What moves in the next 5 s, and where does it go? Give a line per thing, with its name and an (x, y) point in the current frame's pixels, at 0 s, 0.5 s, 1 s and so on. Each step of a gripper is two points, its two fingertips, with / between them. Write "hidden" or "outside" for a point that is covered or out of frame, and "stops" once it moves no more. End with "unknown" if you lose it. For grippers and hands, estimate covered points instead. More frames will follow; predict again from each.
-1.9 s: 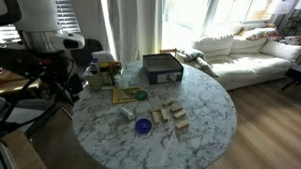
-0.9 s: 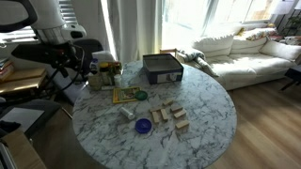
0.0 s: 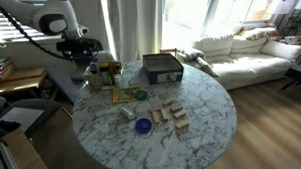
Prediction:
tan tin can: (95, 80) (95, 80) (95, 80) (95, 80) (95, 80) (95, 80) (94, 79) (93, 72) (92, 65) (93, 78) (94, 91)
gripper: (89, 61)/(73, 62) (90, 60)/(75, 62) (93, 64)/(78, 64) (96, 70)/(82, 69) (99, 72)/(88, 71) (98, 74)/(94, 74) (98, 74)/(96, 74) (98, 66)/(96, 66) (97, 59)/(95, 59) (97, 73)/(95, 74) (100, 89)/(98, 89)

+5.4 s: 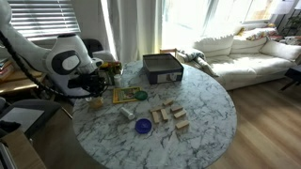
green tin can: (95, 84) (95, 84) (95, 84) (95, 84) (95, 84) (95, 84) (95, 85) (95, 85) (95, 85) (95, 82) (94, 76)
gripper: (101, 96)/(99, 96) (101, 97)/(99, 97) (106, 80)/(96, 82) (101, 65)/(88, 68) (104, 71)/(91, 73) (102, 76)/(93, 77) (102, 79)/(91, 79) (100, 82)/(95, 82) (100, 81)/(98, 81) (101, 77)/(99, 77) (99, 72)/(98, 72)

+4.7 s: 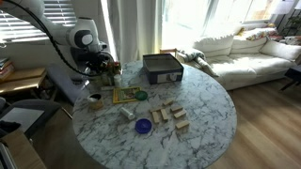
green tin can: (95, 80) (93, 73) (91, 64) (88, 72) (85, 87) (87, 93) (91, 95) (93, 95) stops
gripper: (100, 75)/(99, 75) (99, 69)/(97, 69) (98, 57)/(96, 57) (94, 64)/(92, 64) (91, 83)/(89, 83) (93, 90)/(91, 90) (96, 91)/(94, 91) (97, 91)/(96, 91) (99, 91)/(97, 91) (99, 91)/(97, 91) (103, 90)/(96, 89)

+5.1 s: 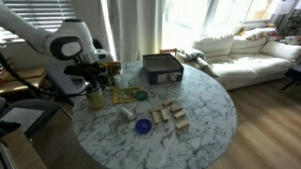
white cylindrical shaker: (127, 113) (127, 113) (127, 113) (127, 113) (127, 113) (127, 113) (127, 113) (128, 113) (128, 113) (129, 109) (131, 104)
gripper: (104, 89)/(96, 88) (106, 85)/(96, 84) (114, 83)/(103, 80) (131, 94)/(123, 87) (133, 114)/(130, 104) (129, 120)/(129, 109) (130, 117)/(133, 105) (127, 122)/(133, 110) (126, 122)/(132, 113) (128, 118)/(131, 113) (129, 110)/(132, 105)

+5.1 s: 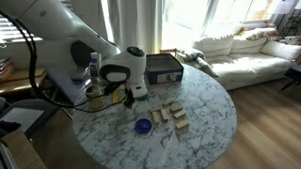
white cylindrical shaker: (131, 104) (134, 107) (134, 108) (134, 108) (134, 108) (134, 108) hidden (138, 101) (140, 101) (140, 100) (142, 97)
gripper: (130, 109)/(132, 104) (131, 103)/(133, 99) (132, 108)/(135, 100) (129, 113)/(135, 102) (131, 114)/(138, 103) (133, 115)/(137, 109) (135, 114)/(138, 109) (139, 107)/(141, 102) (141, 107)/(143, 103) (141, 106)/(144, 102) (143, 103)/(145, 99)

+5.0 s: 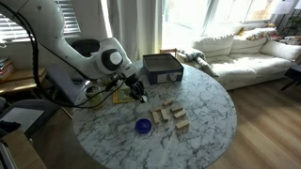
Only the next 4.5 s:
white cylindrical shaker: (142, 97) (144, 93) (146, 91) (146, 89) (148, 86) (149, 84) (150, 85) (150, 86) stops
gripper: (143, 103)/(145, 99) (147, 97)/(147, 94) (150, 94)/(148, 91) (149, 92)/(148, 89) (153, 88)/(151, 85) (152, 87)/(150, 85) (157, 87)/(154, 84) (155, 88)/(153, 85) (155, 89)/(149, 83) (157, 90)/(151, 83)

